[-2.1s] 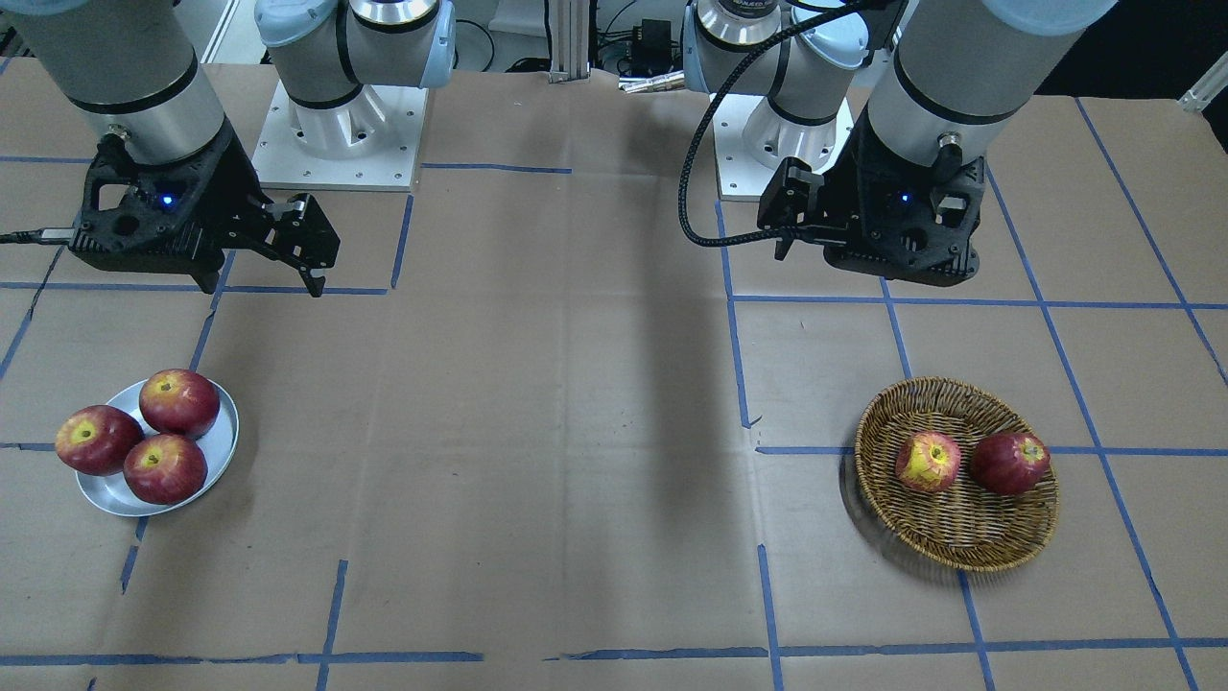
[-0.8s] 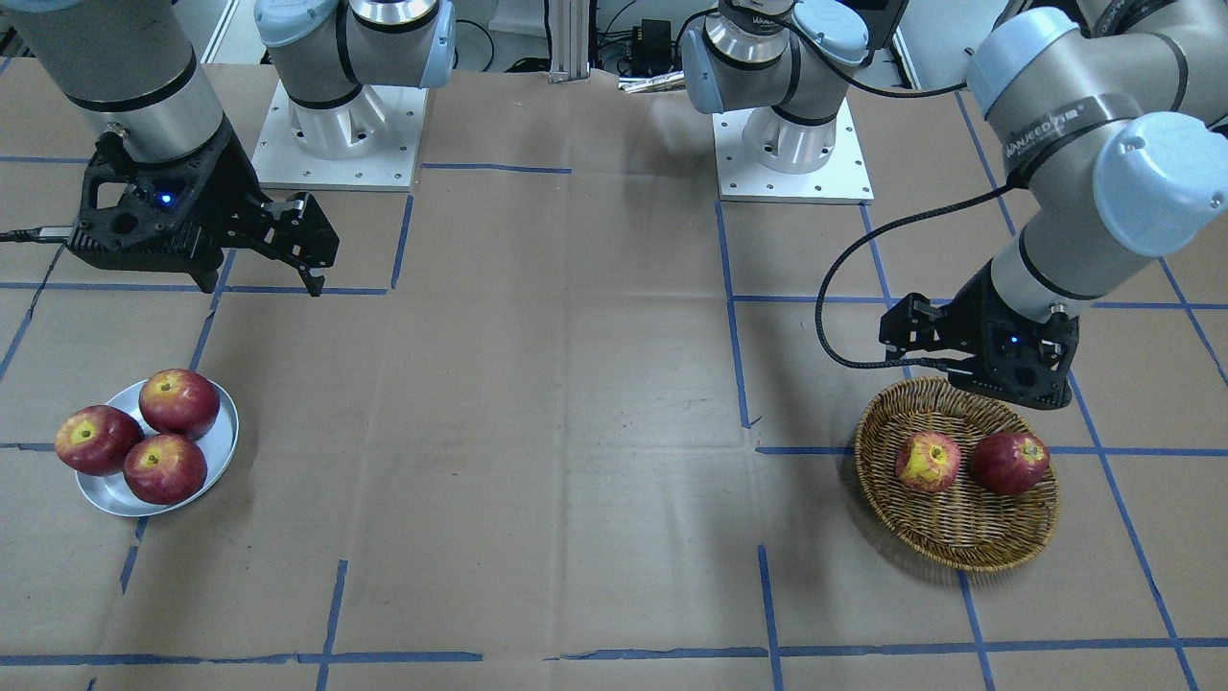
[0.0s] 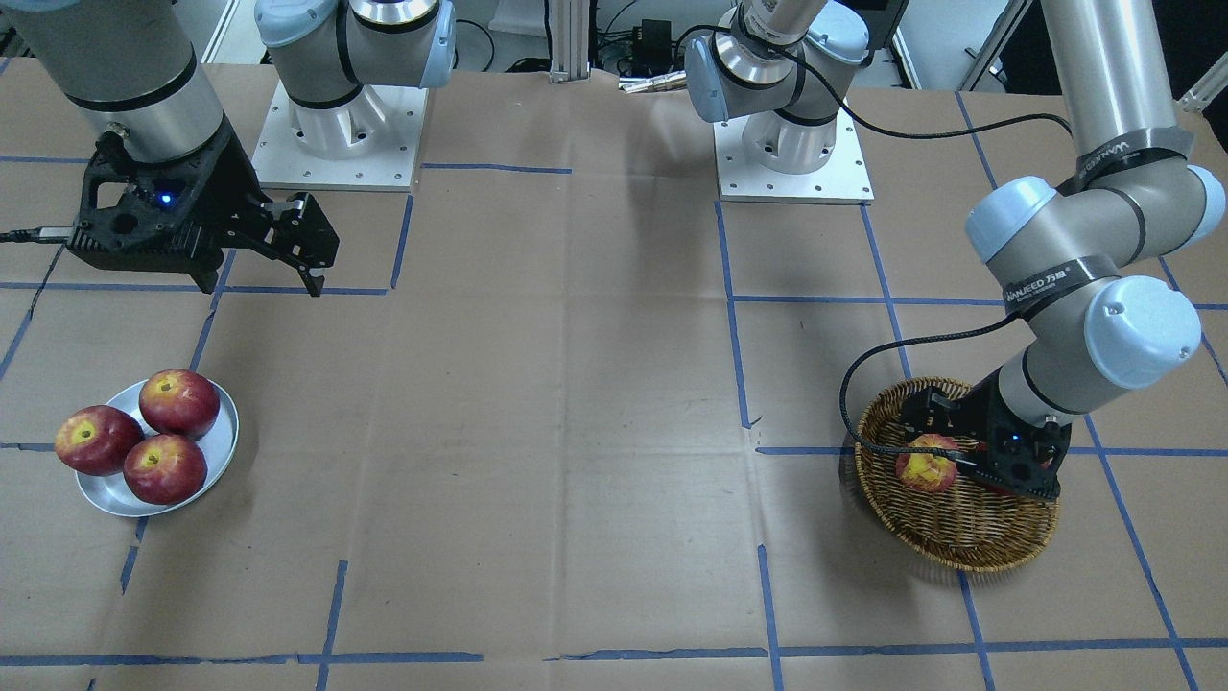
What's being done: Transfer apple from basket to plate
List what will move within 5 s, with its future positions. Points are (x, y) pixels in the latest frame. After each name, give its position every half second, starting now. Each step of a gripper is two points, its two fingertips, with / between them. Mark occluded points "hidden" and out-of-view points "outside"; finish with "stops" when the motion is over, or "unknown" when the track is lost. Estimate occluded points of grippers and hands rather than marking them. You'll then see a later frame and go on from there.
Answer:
red-yellow apple: (929, 461) (890, 449) (852, 438) (772, 424) (655, 412) (595, 428) (560, 438) stops
robot's left gripper: (979, 466)/(910, 442) (961, 471)/(904, 451) (934, 451)/(892, 438) (774, 418)/(731, 409) (637, 433)/(596, 425) (588, 446)/(550, 439) (590, 452)/(546, 443) (665, 411)/(588, 395) (821, 285)/(734, 267) (886, 233)/(797, 216) (883, 238)/(794, 220)
robot's right gripper: (317, 289)/(218, 286) (317, 290)/(219, 286) (317, 289)/(219, 286) (317, 289)/(219, 286) (317, 290)/(220, 287) (318, 290)/(221, 287) (318, 290)/(221, 287) (318, 290)/(220, 286) (326, 290)/(228, 287) (456, 341)/(364, 338) (575, 417)/(496, 412)

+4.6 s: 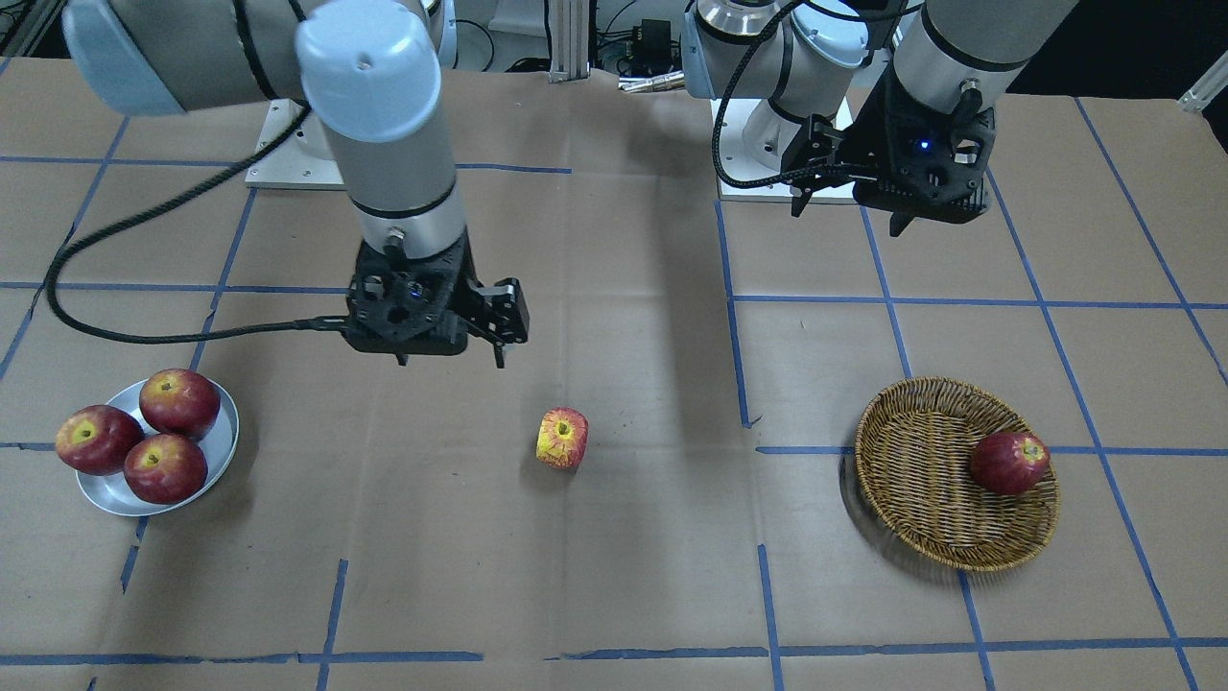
red-yellow apple: (560, 438) (560, 438) (560, 438) (557, 438) (542, 442) (460, 437) (320, 425) (180, 413) (108, 408) (114, 410) (119, 412)
robot's left gripper: (888, 229)/(799, 212) (880, 245)/(792, 228) (879, 255)/(792, 239) stops
robot's right gripper: (490, 357)/(401, 354) (586, 428)/(509, 423) (598, 450)/(528, 446) (590, 444)/(526, 439) (577, 448)/(537, 446) (476, 442)/(430, 437) (236, 432)/(182, 430) (145, 413)/(96, 414) (149, 413)/(103, 415) (146, 421)/(99, 423) (135, 404)/(50, 405)

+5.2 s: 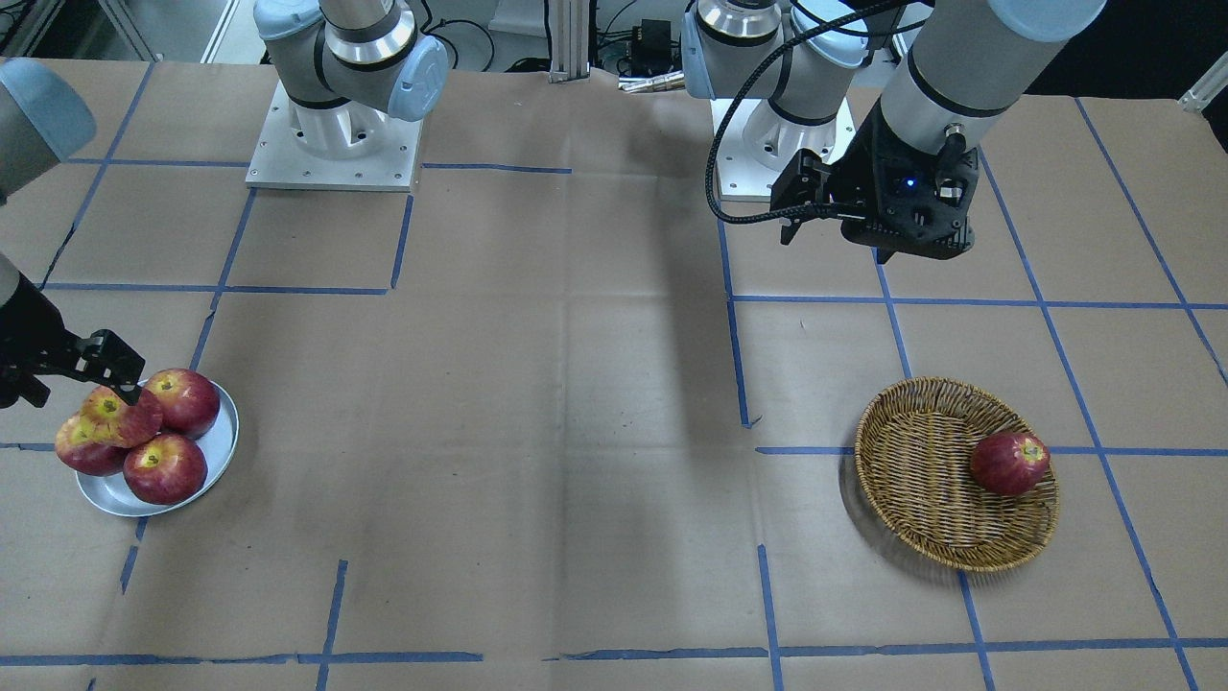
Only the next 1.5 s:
robot's right gripper: (127, 385)/(39, 385) (195, 327)/(100, 324) (298, 283)/(201, 274) (309, 265)/(210, 256)

